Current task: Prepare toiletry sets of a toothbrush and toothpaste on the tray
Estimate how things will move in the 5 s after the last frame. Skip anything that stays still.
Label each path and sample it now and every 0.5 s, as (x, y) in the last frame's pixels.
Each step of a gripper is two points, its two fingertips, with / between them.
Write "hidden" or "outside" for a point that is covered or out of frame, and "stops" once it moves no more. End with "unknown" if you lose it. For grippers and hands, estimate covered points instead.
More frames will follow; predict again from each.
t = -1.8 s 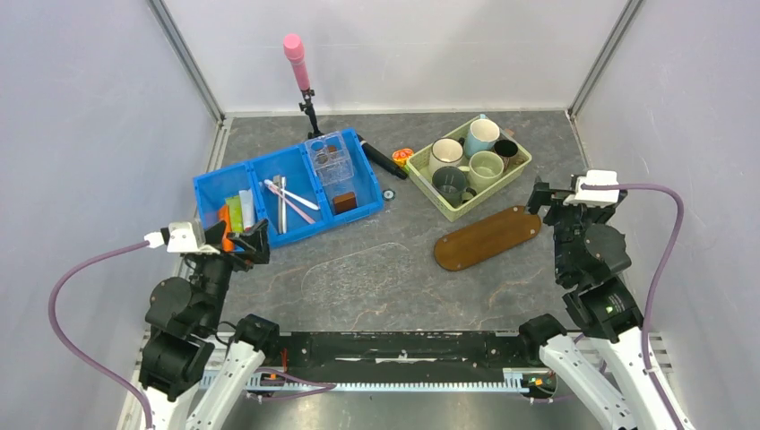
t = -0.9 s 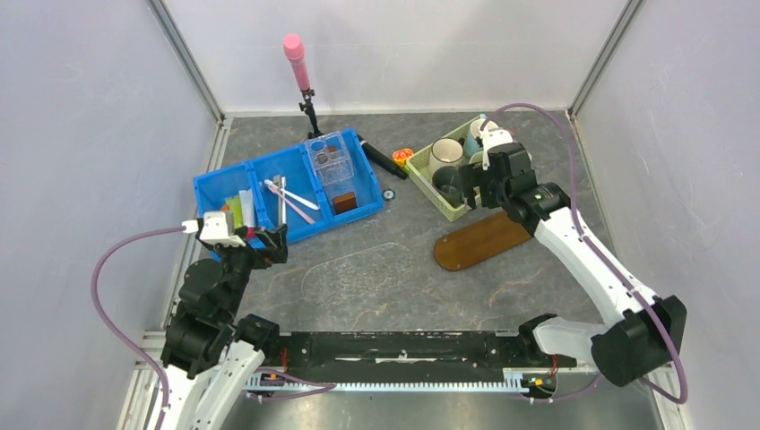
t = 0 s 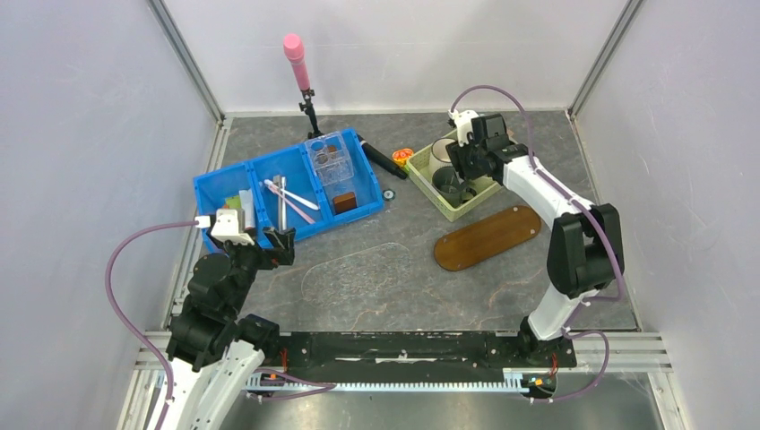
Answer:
dark grey mug: (450, 185) (450, 185) (450, 185) (455, 183) (464, 195) (469, 221) (467, 237) (462, 243) stops
robot's right gripper: (458, 174)/(474, 167) (459, 182)/(467, 180) (465, 180)/(465, 180) (471, 179)/(471, 179) (484, 186)/(484, 186) (493, 227)/(493, 227) (486, 242)/(486, 242) (483, 247)/(483, 247) (481, 247)/(483, 248) (477, 243)/(481, 246) (471, 241)/(478, 246)

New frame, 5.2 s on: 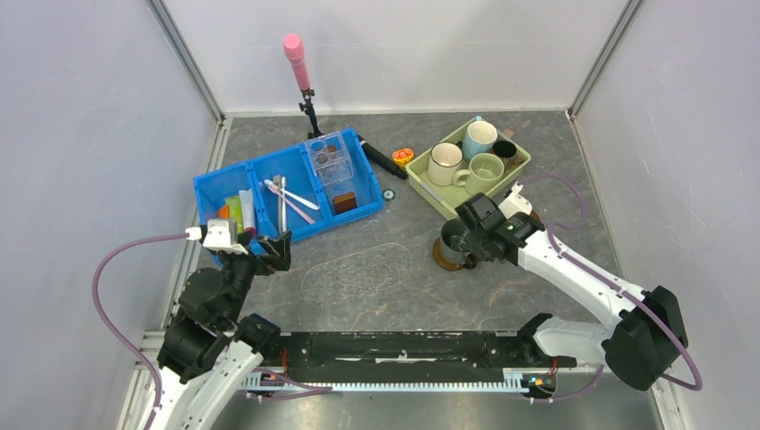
clear plastic toothbrush holder: (330, 160) (330, 160) (330, 160) (330, 160) (330, 160) (330, 160) (333, 159) (335, 157) (336, 152) (340, 158) (346, 175)
robot's left gripper: (253, 229)/(289, 230) (254, 230)/(290, 230) (267, 205)/(304, 204) (309, 163)/(344, 161) (304, 134)/(335, 137) (312, 138)/(334, 144) (316, 139)/(336, 146) (323, 142)/(329, 144) (320, 138)/(323, 139) (317, 150)/(319, 149) (326, 179)/(329, 178)
robot's right gripper: (470, 241)/(477, 247) (464, 216)/(493, 237) (476, 193)/(511, 200) (455, 199)/(491, 194) (460, 201)/(496, 195) (464, 206)/(501, 201) (462, 209)/(499, 204) (461, 211)/(497, 205) (454, 211)/(490, 204) (418, 196)/(450, 188) (375, 181)/(405, 171)

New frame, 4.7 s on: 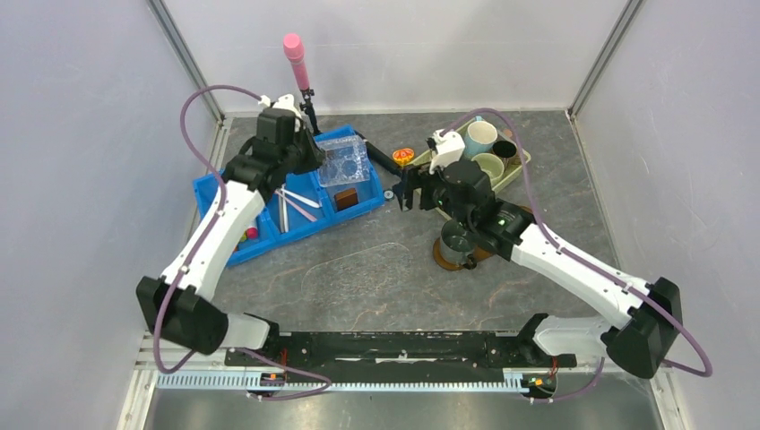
clear plastic toothbrush holder: (342, 162) (349, 185) (350, 188) (351, 191) (355, 192) (386, 193) (458, 193) (509, 202) (506, 228) (499, 229) (496, 230)
robot's left gripper: (321, 157)/(323, 156) (329, 181)/(332, 180) (329, 184)/(332, 183) (331, 187)/(334, 187) (324, 190)/(338, 185) (297, 181)/(331, 176) (284, 201)/(321, 201) (291, 203)/(328, 205) (296, 206)/(332, 210) stops
robot's right gripper: (395, 186)/(426, 176) (366, 182)/(393, 173) (363, 176)/(386, 170) (361, 177)/(379, 171) (369, 170)/(373, 169) (394, 156)/(398, 154) (485, 134)/(489, 133) (528, 182)/(531, 181) (514, 213)/(517, 212) (506, 211)/(509, 210) (503, 212)/(506, 212)

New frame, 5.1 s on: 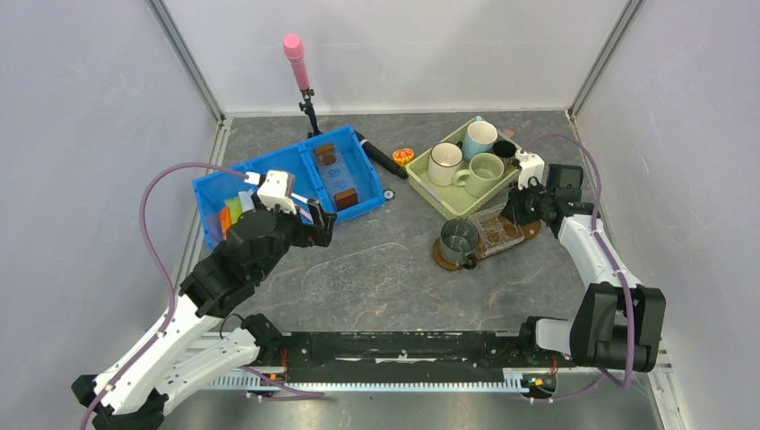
robot's left gripper: (300, 208)/(335, 213) (300, 208)/(335, 213) (300, 209)/(335, 214) (300, 209)/(335, 214) (301, 209)/(336, 214) (300, 209)/(336, 214) (294, 210)/(330, 214) (275, 209)/(313, 209) (239, 210)/(276, 199) (226, 221)/(252, 203) (235, 228)/(250, 214)
robot's right gripper: (502, 213)/(506, 212) (499, 214)/(506, 212) (500, 208)/(506, 206) (502, 206)/(506, 205) (501, 207)/(505, 206) (497, 208)/(516, 204) (520, 173)/(558, 171) (532, 171)/(573, 170) (504, 174)/(542, 169) (494, 181)/(534, 169) (497, 190)/(538, 176)

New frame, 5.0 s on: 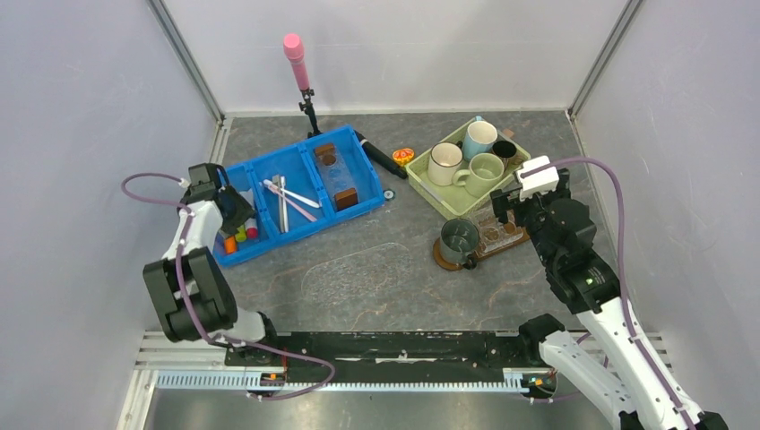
white toothpaste tube with red cap: (249, 214) (249, 214) (252, 214) (253, 209) (258, 194) (283, 173) (335, 174) (383, 190) (402, 201) (409, 203) (431, 199)
robot's left gripper: (238, 231)/(252, 217) (246, 235)/(258, 224) (249, 237)/(262, 226) (257, 231)/(261, 228) (251, 216)/(255, 212) (274, 198)/(279, 196) (329, 208)/(334, 209) (373, 221)/(377, 224) (387, 228)/(391, 232) (391, 228)/(395, 232) (382, 214)/(408, 232)
robot's right gripper: (497, 190)/(538, 177) (499, 191)/(540, 178) (499, 193)/(540, 180) (500, 193)/(540, 180) (494, 189)/(535, 176) (467, 178)/(503, 160) (435, 179)/(464, 162) (406, 178)/(432, 165) (408, 173)/(427, 168) (422, 167)/(422, 167) (434, 167)/(434, 167)

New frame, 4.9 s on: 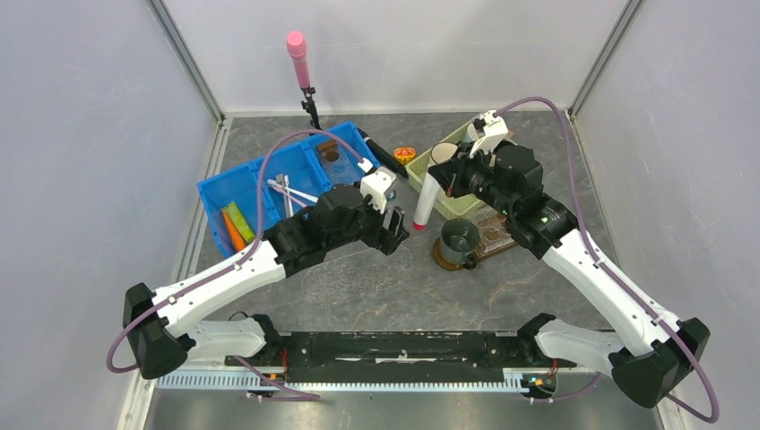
white toothpaste tube with red cap: (426, 201) (474, 188) (514, 191) (506, 199) (504, 198) (500, 202) (499, 209) (498, 214) (495, 217) stops
robot's left gripper: (384, 215)/(408, 233) (357, 204)/(388, 219) (286, 210)/(321, 209) (277, 221)/(312, 219) stops
robot's right gripper: (430, 168)/(430, 168) (478, 155)/(478, 155) (526, 155)/(526, 155) (518, 172)/(518, 172) (518, 171)/(518, 171) (514, 177)/(514, 177) (509, 184)/(509, 184) (514, 192)/(514, 192) (505, 192)/(505, 192) stops

